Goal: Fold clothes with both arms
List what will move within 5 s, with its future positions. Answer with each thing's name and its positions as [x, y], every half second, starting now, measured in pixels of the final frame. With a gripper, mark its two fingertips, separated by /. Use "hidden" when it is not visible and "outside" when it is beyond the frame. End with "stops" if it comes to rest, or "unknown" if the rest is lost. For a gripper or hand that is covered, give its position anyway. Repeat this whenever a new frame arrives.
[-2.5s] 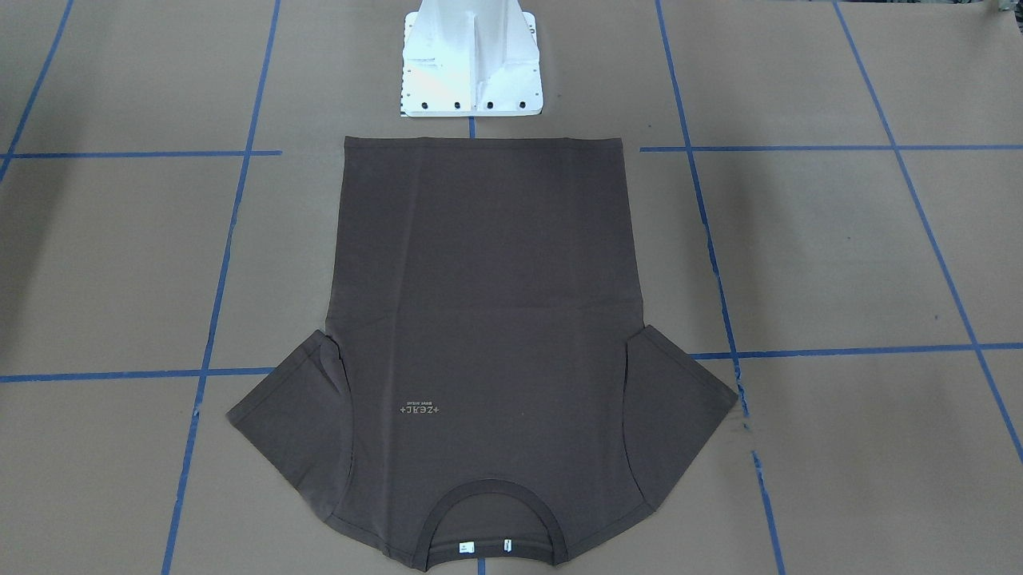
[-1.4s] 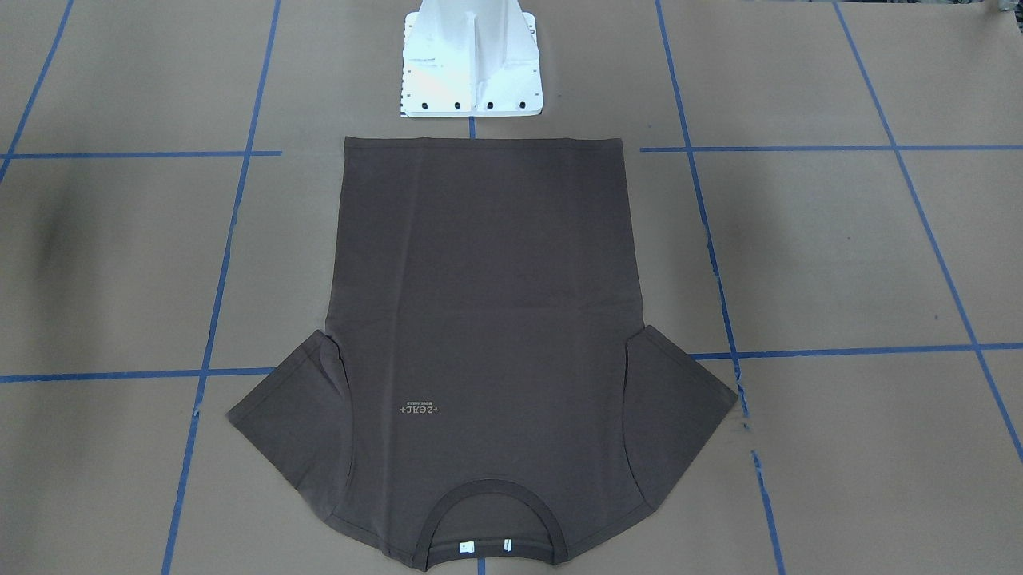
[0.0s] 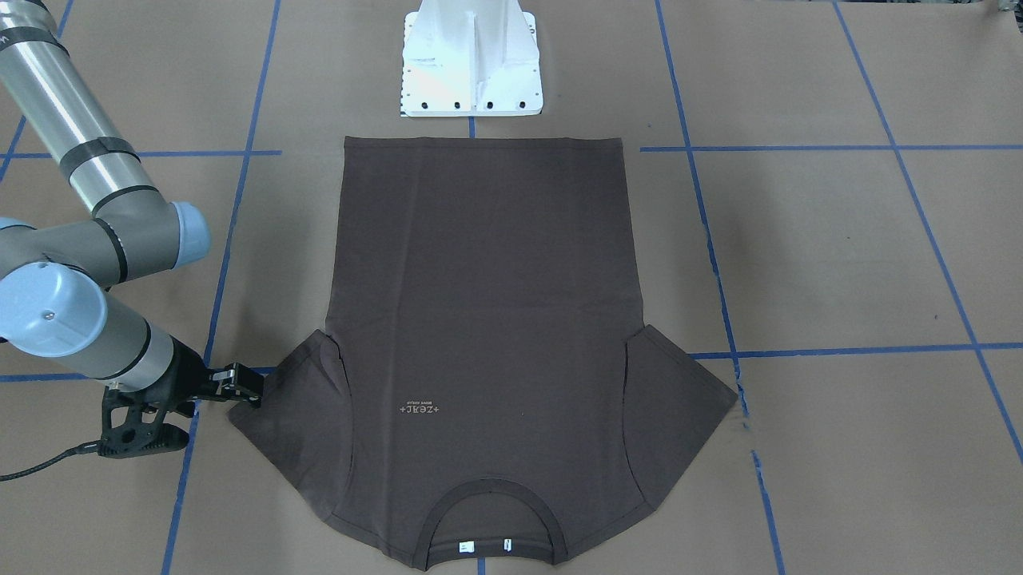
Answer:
robot's left gripper: outside outside outside outside outside outside outside outside outside outside/[981, 349] [861, 385]/[801, 388]
robot's right gripper: [257, 404]/[196, 414] [270, 404]/[210, 412] [273, 409]/[214, 417] [270, 412]/[216, 419] [262, 416]/[236, 419] [269, 417]/[267, 417] [359, 415]/[358, 415] [427, 412]/[426, 413] [437, 409]/[424, 414] [409, 390]/[346, 402] [291, 356]/[216, 365]

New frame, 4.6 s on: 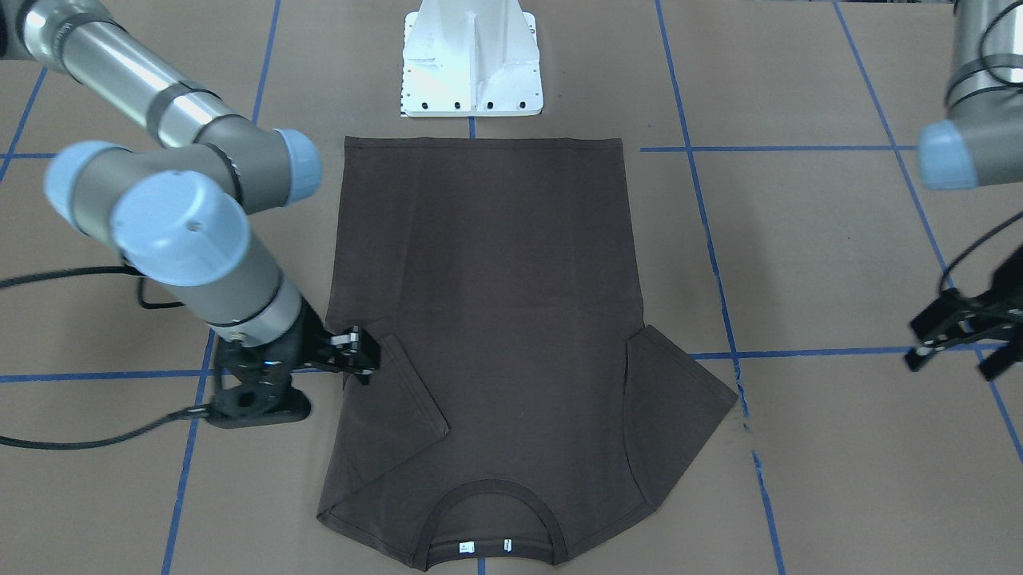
robot's left gripper: [987, 374]/[918, 365] [827, 384]/[770, 392] [773, 396]/[724, 410] [752, 394]/[703, 407] [743, 390]/[695, 402] [737, 394]/[701, 403] [728, 398]/[708, 404] [706, 400]/[705, 401] [640, 411]/[639, 412] [578, 427]/[576, 428] [585, 408]/[545, 422]
robot's right gripper: [378, 381]/[309, 391] [266, 346]/[190, 357] [251, 339]/[176, 352] [253, 339]/[178, 351] [253, 340]/[178, 352] [253, 340]/[178, 352] [254, 340]/[179, 352] [252, 339]/[178, 351] [247, 338]/[173, 349] stops

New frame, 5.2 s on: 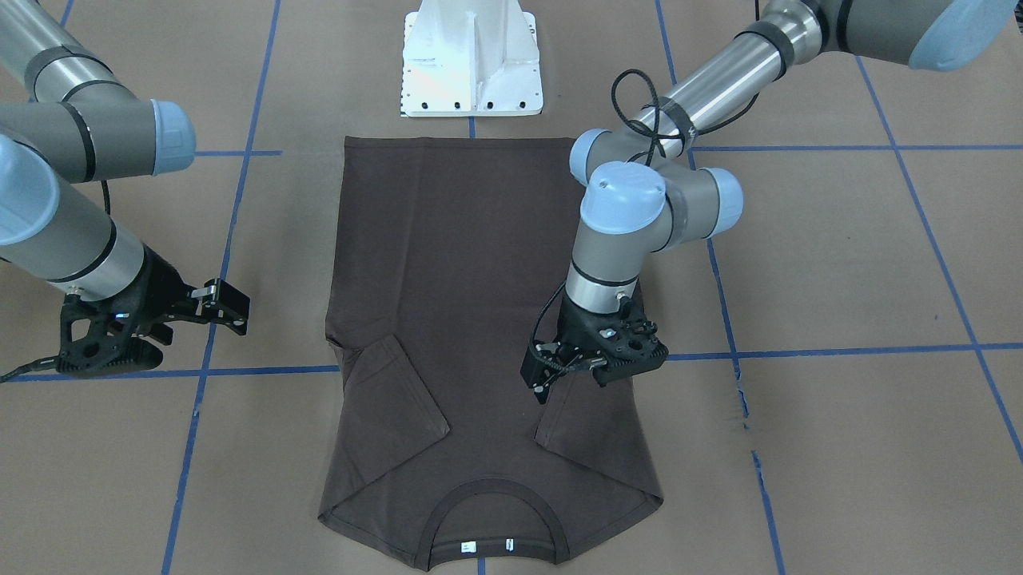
robot's left gripper: [597, 386]/[543, 401] [650, 322]/[592, 326] [687, 280]/[630, 282] [691, 277]/[635, 279] [692, 277]/[635, 279] [692, 277]/[636, 279] [692, 277]/[636, 279] [694, 257]/[642, 264] [652, 174]/[610, 185] [630, 144]/[592, 158] [629, 140]/[594, 154]
robot's right gripper: [242, 333]/[174, 343] [295, 251]/[235, 255] [358, 171]/[308, 169] [371, 145]/[323, 143] [371, 143]/[324, 141] [366, 144]/[337, 143] [353, 144]/[352, 144] [361, 135]/[359, 135] [365, 130]/[364, 130] stops

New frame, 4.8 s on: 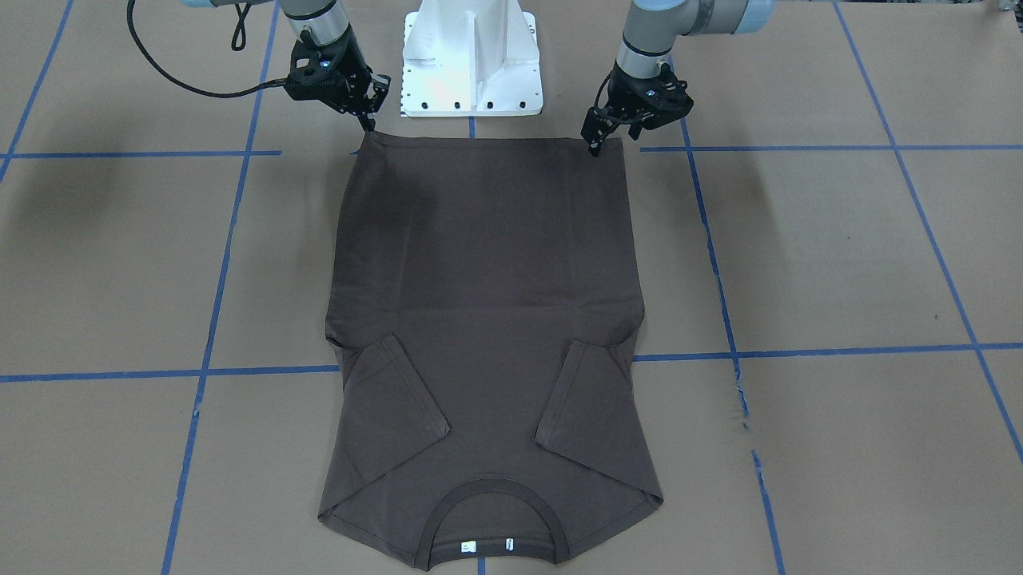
dark brown T-shirt: [488, 353] [488, 353] [488, 353] [488, 350] [488, 338] [489, 322] [491, 253] [495, 266] [499, 279] [502, 292] [503, 304]
robot's left gripper: [629, 140]/[592, 155] [630, 140]/[597, 155] [629, 142]/[601, 154] [616, 148]/[611, 150] [612, 145]/[611, 145] [601, 102]/[600, 103] [580, 29]/[579, 29] [582, 18]/[581, 18] [607, 65]/[606, 65] [638, 155]/[637, 156] [670, 242]/[669, 242]
robot's right gripper: [373, 128]/[371, 129] [372, 129]/[371, 129] [372, 129]/[371, 129] [368, 130]/[367, 130] [367, 131]/[366, 131] [353, 112]/[352, 112] [335, 55]/[334, 55] [337, 59]/[335, 59] [332, 130]/[331, 130] [327, 205]/[325, 205] [334, 280]/[332, 280]

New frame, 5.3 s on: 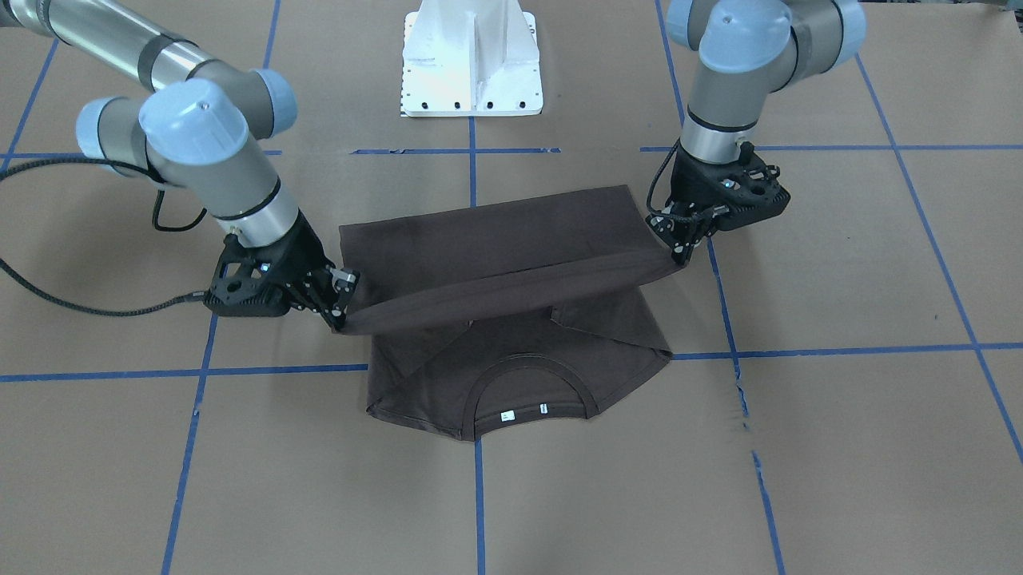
robot's left gripper: [682, 274]/[681, 275] [688, 318]/[687, 318] [688, 327]/[687, 327] [693, 333]/[692, 333] [688, 336]/[687, 336] [688, 335]/[681, 337] [707, 321]/[657, 339] [705, 319]/[653, 337] [701, 316]/[648, 333] stops
robot's right gripper: [341, 333]/[339, 333] [334, 374]/[333, 374] [350, 389]/[348, 389] [351, 402]/[350, 402] [354, 406]/[353, 405] [361, 403]/[355, 403] [377, 373]/[325, 371] [357, 290]/[304, 292] [367, 264]/[319, 267] [375, 254]/[333, 258] [359, 255]/[352, 256]

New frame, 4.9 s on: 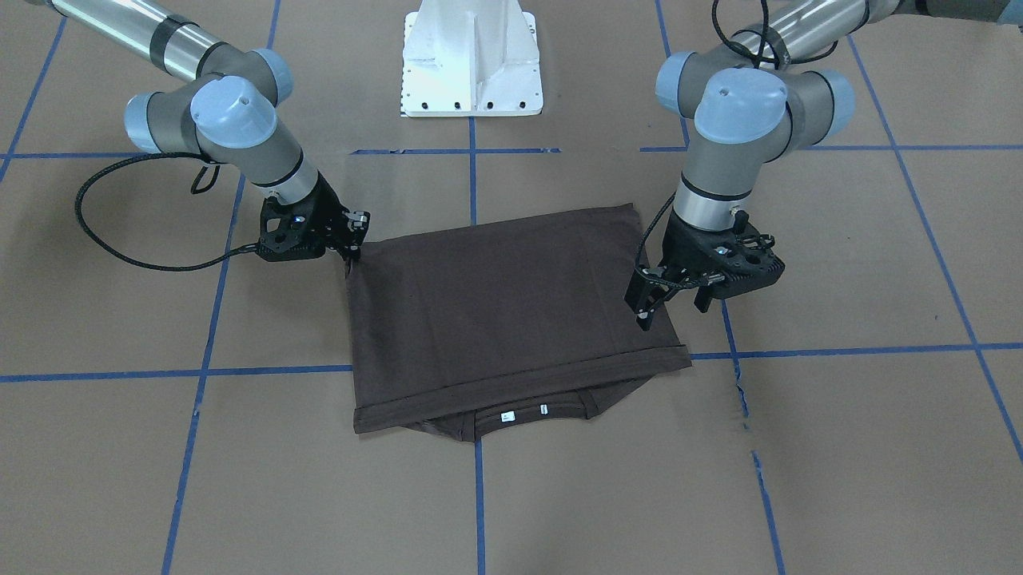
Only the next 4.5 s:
dark brown T-shirt: [504, 318] [489, 311] [462, 291] [420, 254] [400, 232] [393, 224] stops
robot's left gripper: [697, 311]/[645, 327] [696, 309]/[642, 324] [694, 307]/[641, 322] [687, 302]/[635, 318] [643, 268]/[594, 284] [568, 194]/[530, 215] [554, 168]/[521, 191] [552, 161]/[519, 185] [559, 163]/[529, 187] [556, 165]/[531, 185]
robot's right gripper: [361, 256]/[351, 256] [350, 253]/[350, 253] [316, 206]/[315, 206] [288, 130]/[287, 130] [299, 106]/[277, 111] [313, 133]/[263, 146] [312, 142]/[261, 157] stops

